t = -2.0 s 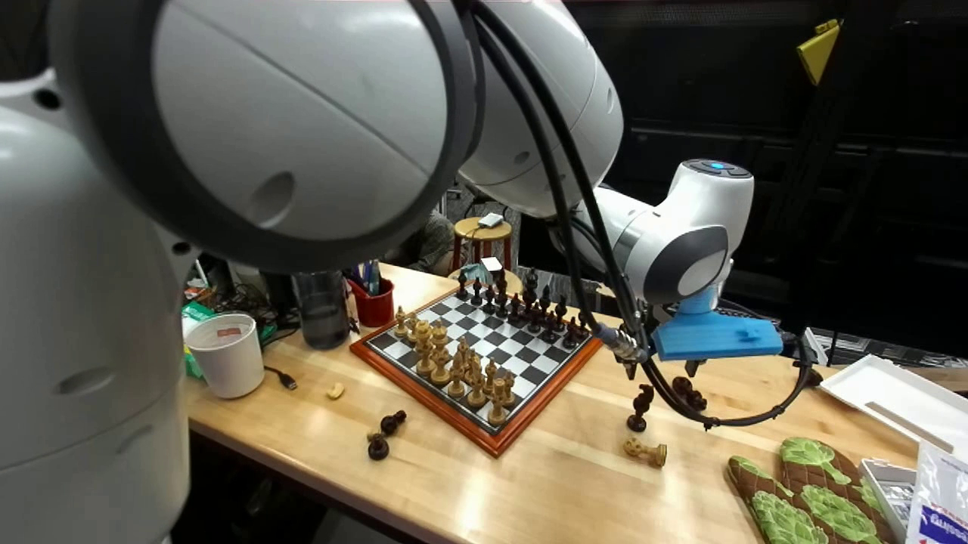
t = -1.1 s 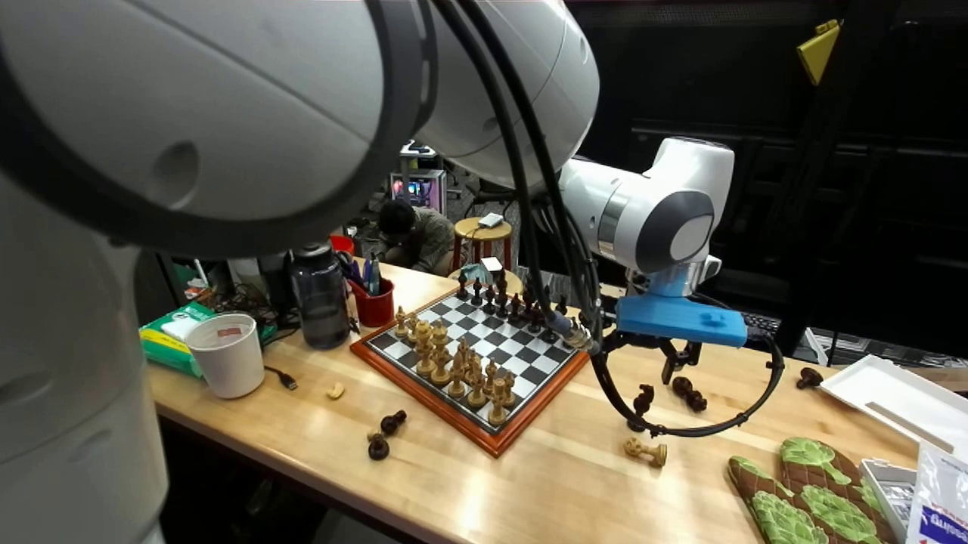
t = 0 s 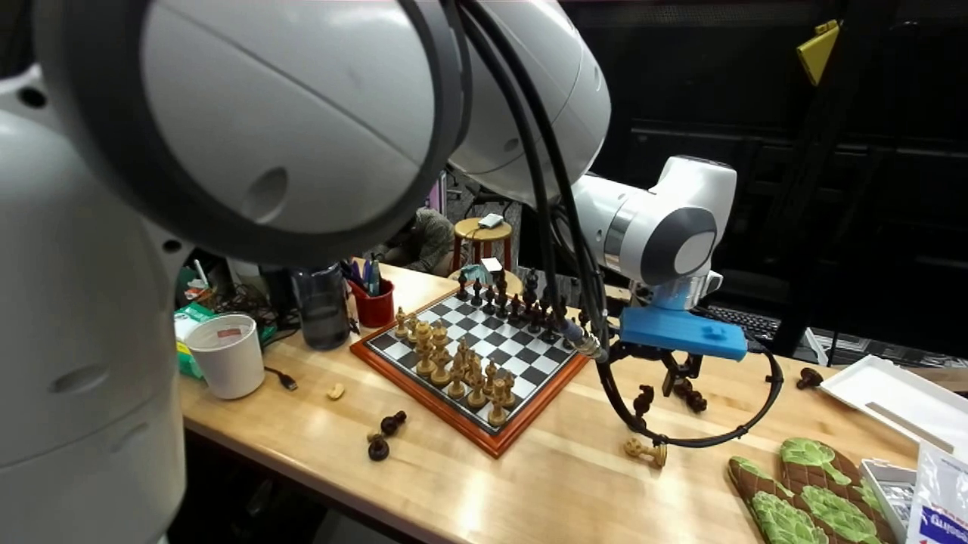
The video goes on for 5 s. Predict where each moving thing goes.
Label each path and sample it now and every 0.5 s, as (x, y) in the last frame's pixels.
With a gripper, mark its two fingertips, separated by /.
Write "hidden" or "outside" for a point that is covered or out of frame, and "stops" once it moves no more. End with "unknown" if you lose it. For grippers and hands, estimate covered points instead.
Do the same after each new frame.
black chess piece: (641, 408) (641, 408) (641, 408) (640, 408) (634, 398) (619, 375) (603, 349) (583, 325) (562, 302) (542, 281) (525, 272)
gripper: (662, 393)/(605, 382) (668, 399)/(611, 387) (664, 403)/(614, 391) (648, 403)/(631, 399) (643, 398)/(632, 396) (624, 369)/(614, 368) (608, 343)/(598, 342) (607, 344)/(597, 343) (578, 314)/(568, 314) (543, 283)/(534, 285) (529, 274)/(520, 276)

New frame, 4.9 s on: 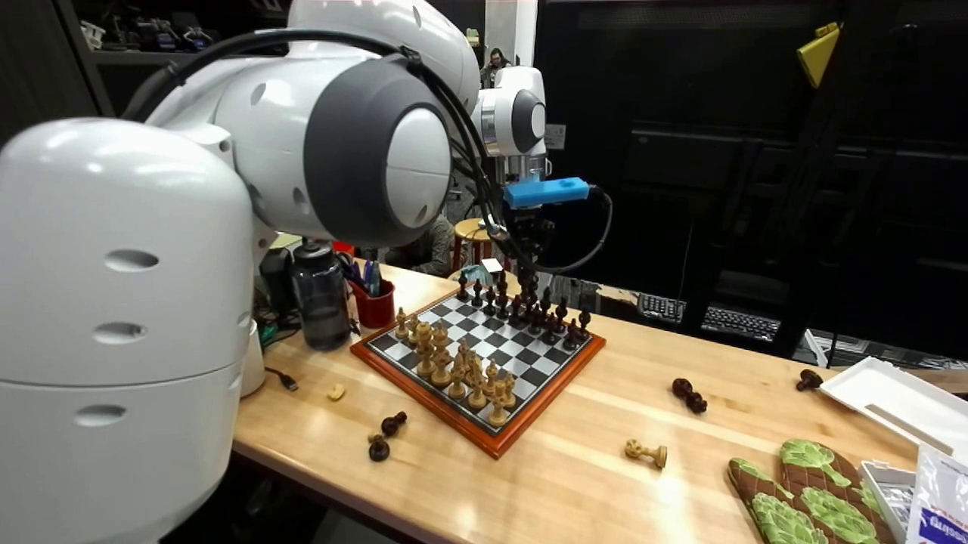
black chess piece: (525, 272) (523, 273) (505, 266) (489, 252) (486, 252) (489, 256) (491, 264) (492, 271) (492, 276) stops
gripper: (528, 274)/(520, 276) (527, 276)/(519, 278) (508, 268)/(501, 269) (490, 253)/(484, 255) (489, 252)/(483, 254) (491, 249)/(485, 251) (493, 257)/(488, 260) (494, 265)/(489, 267) (495, 268)/(490, 271) stops

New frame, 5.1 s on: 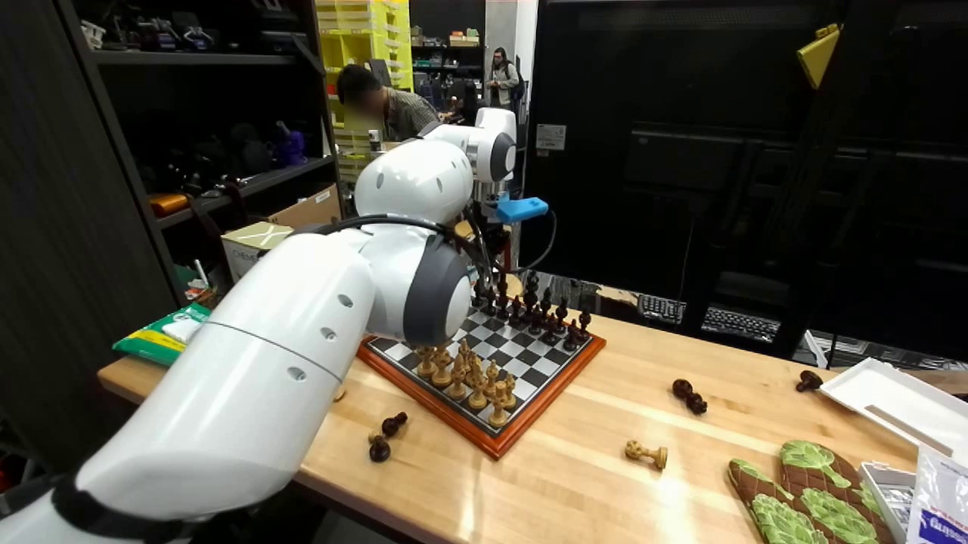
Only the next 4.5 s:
gripper: (488, 272)/(483, 274) (489, 274)/(484, 277) (487, 275)/(483, 277) (492, 272)/(478, 278) (497, 264)/(473, 273) (497, 255)/(473, 265) (510, 235)/(478, 243) (533, 229)/(495, 234) (545, 228)/(505, 228) (544, 230)/(504, 226)

